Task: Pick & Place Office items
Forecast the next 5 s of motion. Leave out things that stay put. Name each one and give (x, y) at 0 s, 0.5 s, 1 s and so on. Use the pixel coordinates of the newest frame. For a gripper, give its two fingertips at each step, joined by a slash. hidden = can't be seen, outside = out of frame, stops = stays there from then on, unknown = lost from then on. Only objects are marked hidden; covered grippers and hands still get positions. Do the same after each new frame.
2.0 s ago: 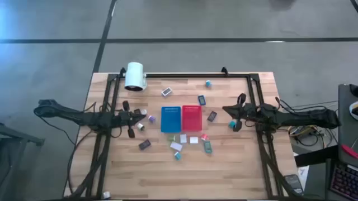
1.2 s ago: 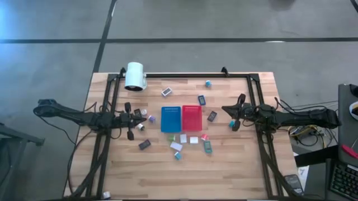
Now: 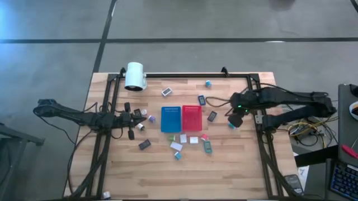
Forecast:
teal and white stamp: (232, 124) hidden hidden (232, 124) hidden (218, 119) (221, 109) (228, 105) (228, 108) (228, 109) (226, 103)
robot's left gripper: (146, 118)/(146, 119) (146, 118)/(146, 118) (146, 119)/(146, 119) (146, 119)/(146, 119) (146, 118)/(146, 118) (146, 118)/(146, 118) (146, 117)/(146, 117) (145, 114)/(145, 114) (145, 114)/(145, 114) (145, 111)/(145, 111) (144, 110)/(144, 110)
robot's right gripper: (233, 113)/(234, 112) (232, 126)/(238, 118) (231, 127)/(237, 119) (229, 129)/(234, 122) (229, 129)/(233, 124) (222, 126)/(224, 123) (218, 112)/(219, 107) (227, 107)/(227, 102) (226, 112)/(226, 107) (226, 113)/(225, 108) (224, 103)/(225, 99)

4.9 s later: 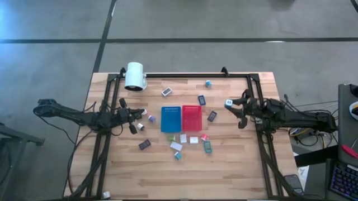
teal and white stamp: (228, 103) (215, 102) hidden hidden hidden hidden (189, 118) stops
robot's left gripper: (144, 110)/(144, 110) (144, 111)/(144, 111) (144, 111)/(144, 111) (144, 111)/(145, 111) (144, 111)/(145, 111) (144, 111)/(145, 112) (145, 112)/(145, 112) (145, 112)/(145, 112) (145, 114)/(145, 114) (145, 112)/(145, 112) (135, 83)/(135, 84)
robot's right gripper: (225, 106)/(226, 101) (213, 105)/(215, 101) (198, 113)/(198, 108) (194, 118)/(194, 114) (193, 121)/(193, 117) (191, 121)/(191, 114) (202, 103)/(202, 95) (225, 100)/(225, 100) (223, 108)/(223, 108) stops

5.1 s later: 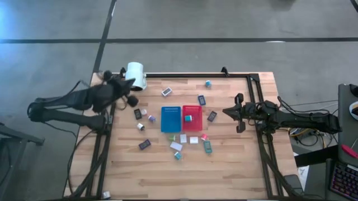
white rectangular ink pad: (167, 92) (167, 92) hidden (167, 92) (166, 92) (166, 92) (166, 92) hidden (162, 78) (147, 81) (143, 96)
robot's left gripper: (135, 78)/(135, 78) (163, 82)/(163, 82) (169, 88)/(170, 92) (167, 88)/(171, 96) (165, 87)/(169, 95) (164, 88)/(168, 96) (164, 91)/(167, 96) (166, 88)/(167, 92) (163, 74)/(164, 79) (144, 83)/(145, 88) (143, 97)/(143, 103)

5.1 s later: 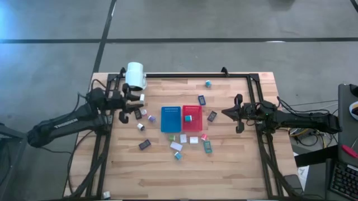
white rectangular ink pad: (142, 99) (144, 104) (144, 107) (151, 99) (168, 110) (171, 118) (171, 121) stops
robot's left gripper: (144, 99)/(144, 104) (146, 105)/(146, 109) (146, 107)/(146, 112) (151, 95)/(152, 99) (167, 111)/(167, 115) (170, 118)/(170, 122) (170, 115)/(171, 123) (170, 108)/(168, 117) (150, 112)/(150, 112) (146, 115)/(146, 116) (147, 115)/(147, 115)
robot's right gripper: (221, 112)/(221, 111) (221, 112)/(221, 111) (221, 112)/(221, 112) (221, 112)/(221, 111) (221, 112)/(221, 112) (221, 112)/(221, 112) (221, 112)/(221, 112) (221, 112)/(221, 112) (222, 109)/(222, 109) (222, 108)/(222, 108) (223, 101)/(223, 101)

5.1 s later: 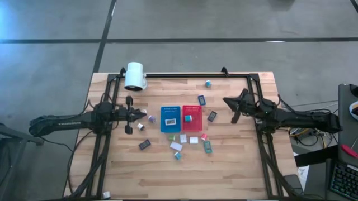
blue and white stamp: (208, 84) (208, 84) hidden hidden hidden hidden hidden (205, 78) (215, 84) (225, 90) (230, 93)
robot's right gripper: (223, 99)/(223, 98) (219, 83)/(219, 83) (203, 83)/(205, 81) (204, 85)/(210, 81) (205, 86)/(210, 83) (207, 87)/(209, 85) (190, 78)/(191, 76) (203, 82)/(204, 78) (223, 95)/(224, 91) (227, 96)/(228, 92) (226, 95)/(228, 92)

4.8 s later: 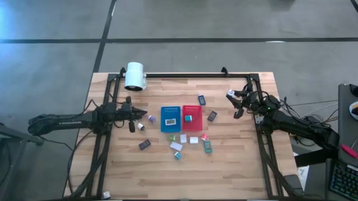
blue and white stamp: (231, 93) (229, 94) (220, 103) (199, 107) hidden hidden hidden (192, 113) stops
robot's right gripper: (226, 95)/(228, 91) (225, 96)/(226, 92) (218, 104)/(218, 100) (197, 109)/(197, 105) (191, 116)/(191, 112) (191, 117)/(191, 112) (190, 113)/(191, 105) (211, 106)/(211, 101) (225, 108)/(225, 108) stops

